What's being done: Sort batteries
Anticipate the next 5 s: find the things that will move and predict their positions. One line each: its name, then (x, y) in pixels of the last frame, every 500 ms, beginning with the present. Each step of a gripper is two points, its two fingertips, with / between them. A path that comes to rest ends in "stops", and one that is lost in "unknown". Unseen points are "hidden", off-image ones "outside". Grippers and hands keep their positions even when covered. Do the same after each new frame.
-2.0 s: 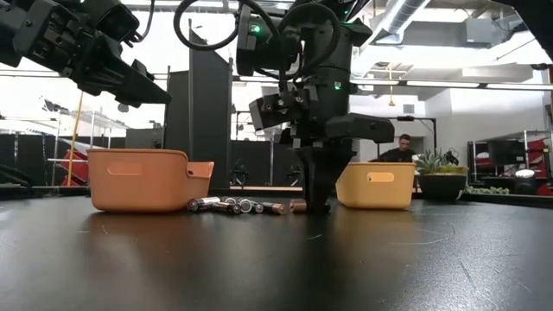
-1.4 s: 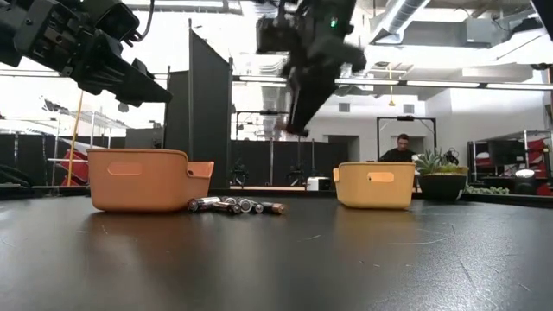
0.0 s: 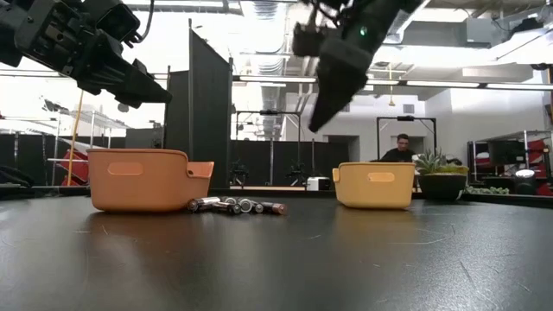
silver and black battery: (257, 207) (257, 207) (256, 207) (247, 207) (235, 207) (239, 207) stops
silver and black battery: (245, 206) (245, 206) (245, 206) (236, 205) (225, 205) stops
silver and black battery: (226, 207) (226, 207) (226, 207) (220, 207) (211, 207) stops
silver and black battery: (230, 203) (230, 203) (230, 203) (224, 203) (216, 203) stops
right gripper: (312, 131)/(314, 129) (283, 145)/(280, 139) (268, 196)/(268, 191) (272, 213)/(273, 209) (277, 213)/(279, 209) (278, 206)/(279, 203) (273, 198)/(274, 195) (273, 204)/(274, 200) (272, 214)/(275, 208) stops

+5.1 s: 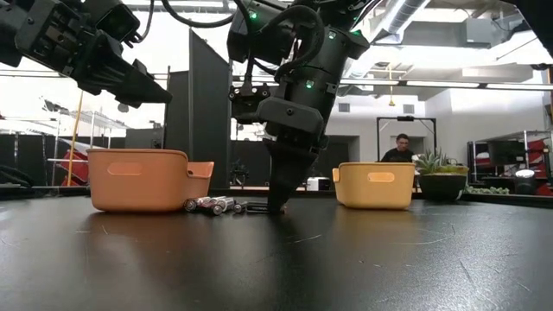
black and copper battery: (265, 208) (265, 208) (271, 202) (274, 191) (291, 149) (337, 134) hidden hidden hidden hidden hidden
right gripper: (273, 213)/(276, 210) (273, 213)/(276, 210) (278, 208)/(280, 204) (281, 197)/(283, 193) (296, 152)/(298, 150) (340, 135)/(342, 134) (362, 140)/(364, 137) (300, 134)/(296, 130) (250, 181)/(247, 178) (240, 205)/(239, 200) (236, 206)/(245, 204)

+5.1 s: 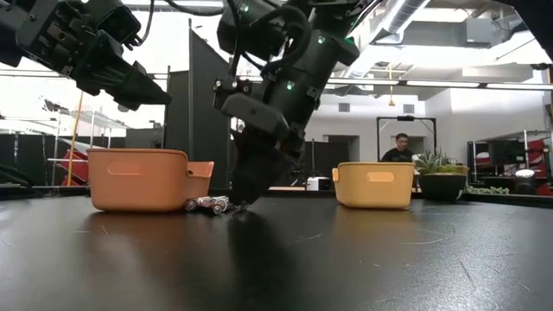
silver and black battery: (240, 207) (240, 207) (241, 207) (242, 207) (242, 207) (242, 207) (242, 207) (236, 186) (195, 136) hidden hidden
right gripper: (235, 206)/(246, 204) (238, 212)/(250, 208) (240, 212)/(245, 209) (241, 213)/(245, 209) (241, 213)/(245, 209) (241, 213)/(245, 209) (241, 213)/(245, 209) (234, 190)/(239, 187) (190, 138)/(200, 141) (183, 133)/(194, 137) (199, 161)/(210, 162)

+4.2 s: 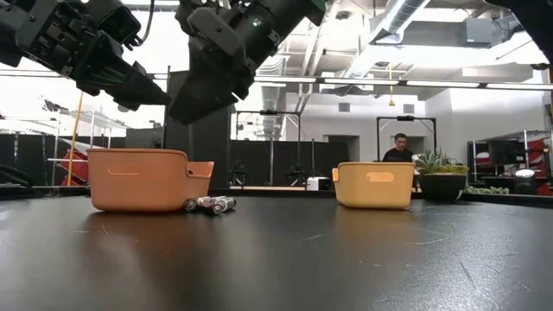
silver and black battery: (225, 205) (225, 205) (225, 205) (225, 205) (226, 206) (227, 206) (228, 204) (229, 193) (194, 135) hidden hidden
right gripper: (173, 117)/(184, 122) (189, 144)/(200, 147) (205, 172)/(217, 172) (218, 198)/(228, 195) (223, 214)/(232, 208) (225, 213)/(232, 209) (226, 210)/(232, 207) (226, 198)/(232, 195) (188, 135)/(198, 140) (199, 155)/(209, 158) (210, 175)/(220, 175)

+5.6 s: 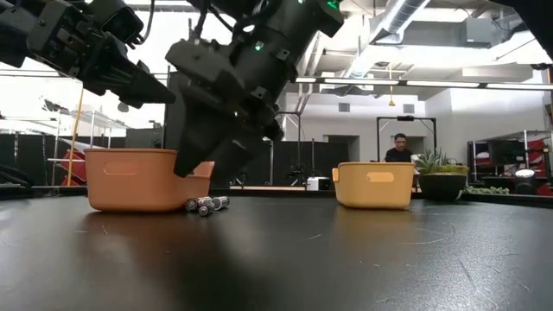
silver and black battery: (206, 209) (206, 209) (208, 209) (219, 209) (229, 209) (228, 208) (228, 208) (207, 209) (139, 215) (76, 221) (78, 220)
right gripper: (180, 175)/(215, 180) (189, 185)/(230, 187) (193, 199)/(239, 199) (204, 213)/(235, 210) (222, 214)/(232, 210) (222, 213)/(231, 210) (223, 211)/(230, 209) (229, 201)/(234, 200) (139, 162)/(166, 171) (60, 228)/(143, 217) (72, 227)/(124, 218)

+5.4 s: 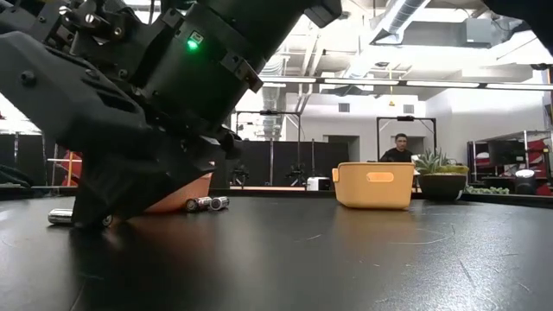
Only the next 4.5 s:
silver and black battery: (80, 219) (85, 218) (92, 216) (92, 216) (93, 216) (99, 214) (102, 200) (94, 172) (96, 139) (114, 122)
right gripper: (81, 226)/(109, 219) (88, 226)/(108, 220) (97, 224)/(112, 219) (97, 224)/(112, 219) (98, 224)/(113, 219) (104, 222)/(119, 217) (108, 207)/(123, 203) (101, 178)/(116, 177) (103, 144)/(119, 145) (121, 126)/(135, 127)

